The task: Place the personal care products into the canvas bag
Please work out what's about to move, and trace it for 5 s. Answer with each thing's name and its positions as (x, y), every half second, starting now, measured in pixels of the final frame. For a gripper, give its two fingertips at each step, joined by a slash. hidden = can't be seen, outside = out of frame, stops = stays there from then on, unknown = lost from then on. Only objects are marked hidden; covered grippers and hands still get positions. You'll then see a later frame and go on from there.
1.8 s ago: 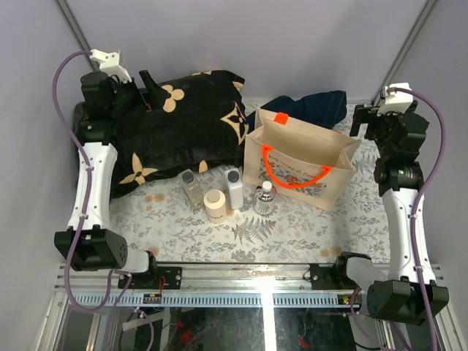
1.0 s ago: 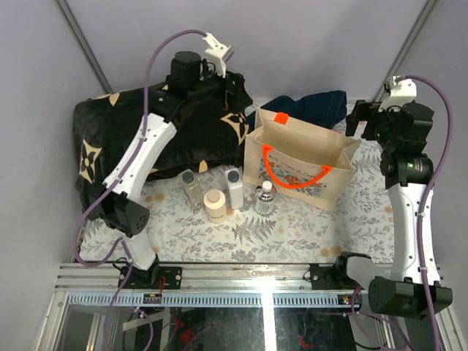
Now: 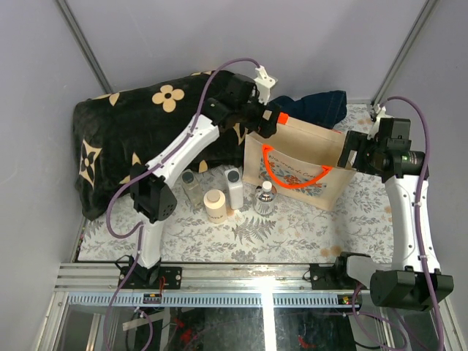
canvas bag with orange handles: (300, 160) (310, 166) (322, 173) stops
left gripper: (263, 136)/(272, 134) (271, 149)/(279, 147) (279, 163)/(286, 162) (276, 160)/(285, 162) (259, 138)/(272, 140) (227, 148)/(246, 147) (218, 165)/(237, 168) (217, 173)/(242, 174) (224, 177)/(240, 177) (224, 180)/(239, 180) (224, 176)/(241, 176)
right gripper: (341, 167)/(357, 170) (352, 172)/(363, 175) (362, 178)/(369, 181) (365, 156)/(381, 159) (346, 150)/(364, 154) (334, 148)/(353, 151) (339, 154)/(355, 157) (342, 157)/(357, 159) stops

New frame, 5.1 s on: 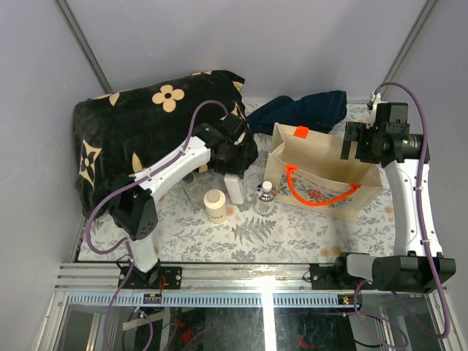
white bottle with dark cap: (234, 184) (214, 131) (232, 120) (272, 127) (289, 139) (296, 145) (303, 152) (303, 162) (310, 153) (308, 155) (304, 161)
left gripper: (225, 174)/(241, 174) (207, 129)/(220, 126) (225, 120)/(235, 116) (260, 125)/(269, 121) (280, 136)/(290, 133) (288, 143)/(298, 142) (294, 152)/(306, 152) (294, 163)/(307, 165) (297, 155)/(311, 151) (297, 157)/(310, 154) (295, 163)/(308, 163)
right gripper: (343, 159)/(358, 160) (340, 166)/(354, 167) (339, 168)/(354, 169) (340, 168)/(354, 170) (340, 171)/(354, 172) (340, 173)/(354, 174) (339, 175)/(353, 176) stops

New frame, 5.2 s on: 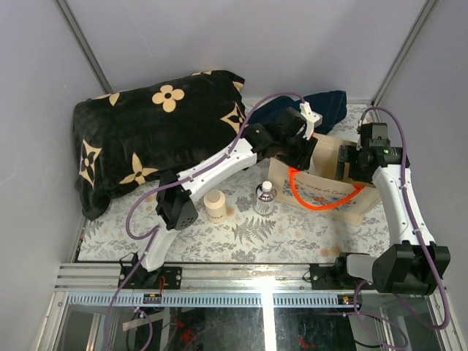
canvas bag with orange handles: (326, 177) (318, 175) (309, 172) (304, 170) stops
white bottle with dark cap: (301, 165) (288, 165) (279, 165) (274, 165) stops
clear bottle with dark cap: (192, 190) hidden hidden hidden (192, 190) (192, 190) (192, 190) (192, 190) (192, 190) (191, 190) (195, 170)
left gripper: (295, 166)/(306, 167) (280, 165)/(292, 166) (273, 162)/(285, 164) (266, 155)/(284, 158) (251, 138)/(273, 138) (209, 136)/(228, 128) (161, 182)/(187, 165) (160, 196)/(193, 173) (167, 196)/(200, 174) (175, 192)/(199, 178) (187, 172)/(201, 164)
right gripper: (339, 179)/(352, 180) (335, 174)/(350, 175) (338, 167)/(354, 168) (342, 164)/(357, 165) (340, 164)/(356, 165) (340, 162)/(355, 163) stops

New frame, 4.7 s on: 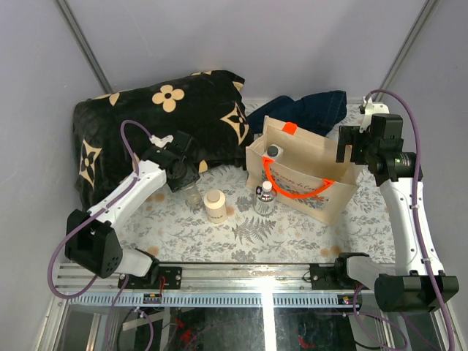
clear bottle with dark cap: (190, 189) (200, 153) (219, 124) (260, 123) (283, 133) (294, 148) (299, 158) (293, 166) stops
left gripper: (181, 189)/(197, 181) (191, 156)/(204, 148) (209, 129)/(220, 121) (246, 125)/(256, 118) (270, 132)/(279, 126) (284, 145)/(295, 141) (292, 157)/(304, 154) (283, 163)/(294, 161) (284, 167)/(295, 166) (282, 163)/(299, 167) (282, 148)/(303, 152)

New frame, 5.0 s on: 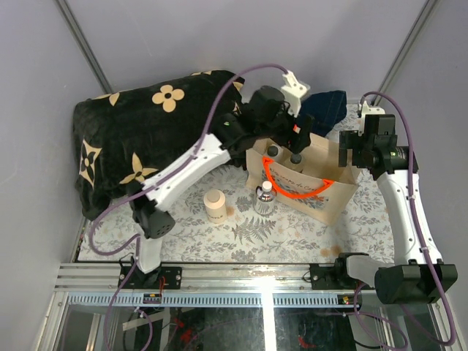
round cream bottle: (215, 206) (215, 206) (215, 206) (215, 206) (215, 206) (215, 206) (215, 206) (214, 206) (225, 171) (237, 158) (278, 132)
left gripper: (282, 146)/(303, 150) (231, 161)/(253, 168) (204, 171)/(229, 174) (195, 182)/(225, 185) (193, 194)/(227, 199) (192, 202)/(228, 208) (195, 204)/(227, 210) (199, 203)/(225, 208) (213, 170)/(233, 176) (226, 165)/(242, 162) (262, 143)/(279, 139)

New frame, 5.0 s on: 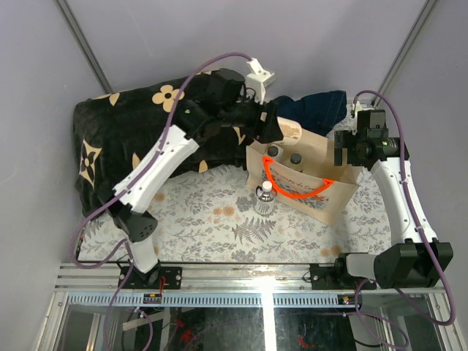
clear bottle with dark cap: (293, 170) (293, 170) hidden hidden hidden hidden (282, 164) stops
round cream bottle: (282, 130) (309, 160) (309, 170) (309, 176) (311, 180) (313, 182) stops
left gripper: (265, 141)/(282, 137) (293, 165)/(308, 166) (294, 171)/(309, 175) (292, 171)/(305, 175) (292, 172)/(305, 175) (290, 170)/(308, 175) (290, 163)/(308, 171) (264, 152)/(282, 151) (234, 176)/(252, 186) (241, 145)/(255, 149) (250, 150)/(263, 154)
right gripper: (337, 165)/(350, 165) (338, 165)/(351, 165) (339, 168)/(351, 168) (339, 168)/(351, 168) (339, 168)/(351, 168) (338, 168)/(350, 168) (338, 168)/(350, 168) (338, 167)/(351, 167) (341, 163)/(355, 164) (351, 164)/(367, 166) (339, 184)/(359, 184)

